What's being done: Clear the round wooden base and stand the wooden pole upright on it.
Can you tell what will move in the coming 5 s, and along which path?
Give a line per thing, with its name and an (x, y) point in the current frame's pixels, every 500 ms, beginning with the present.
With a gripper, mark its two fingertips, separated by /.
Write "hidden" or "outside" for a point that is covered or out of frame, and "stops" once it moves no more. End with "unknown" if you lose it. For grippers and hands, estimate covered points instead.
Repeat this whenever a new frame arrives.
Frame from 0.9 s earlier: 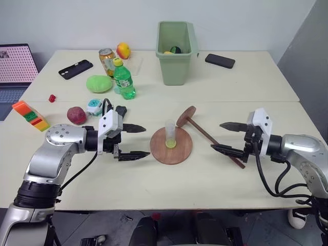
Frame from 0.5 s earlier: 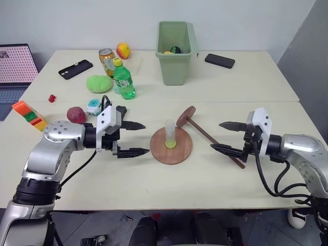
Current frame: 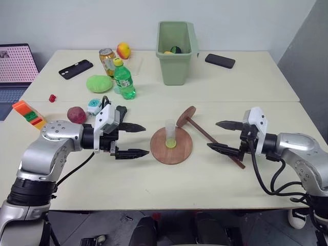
clear tube with yellow cap: (171, 134) (171, 134) (169, 134) (184, 128) (213, 116) (242, 105) (250, 106) (252, 105) (250, 105) stops
wooden pole with disc top: (206, 134) (206, 134) (204, 134) (202, 134) (201, 133) (201, 133) (202, 133) (204, 133) (204, 133) (202, 122) (190, 82)
left gripper: (146, 129)/(150, 152) (145, 130)/(148, 154) (147, 131)/(149, 156) (150, 129)/(152, 154) (153, 126)/(156, 150) (157, 123)/(160, 147) (157, 124)/(160, 148) (157, 125)/(158, 150) (157, 128)/(158, 153) (157, 126)/(158, 151) (151, 127)/(153, 151)
right gripper: (215, 124)/(207, 144) (192, 126)/(183, 146) (172, 127)/(164, 144) (183, 122)/(175, 133) (211, 114)/(203, 120) (239, 106)/(230, 107) (232, 117)/(223, 122) (215, 131)/(206, 142) (216, 137)/(210, 146) (211, 130)/(207, 135) (189, 102)/(185, 105)

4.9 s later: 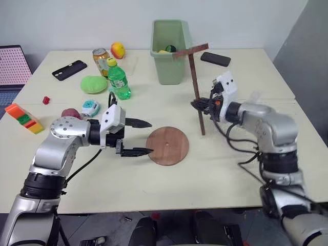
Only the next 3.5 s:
wooden pole with disc top: (195, 81) (173, 85) (163, 92) (168, 96) (167, 96) (163, 99) stops
left gripper: (152, 126)/(154, 150) (147, 132)/(148, 156) (146, 135)/(145, 160) stops
right gripper: (194, 100)/(190, 103) (169, 107)/(166, 111) (158, 115)/(155, 119) (161, 118)/(158, 122) (161, 118)/(158, 122) (159, 120)/(156, 124) (163, 125)/(159, 131) (174, 129)/(169, 136)

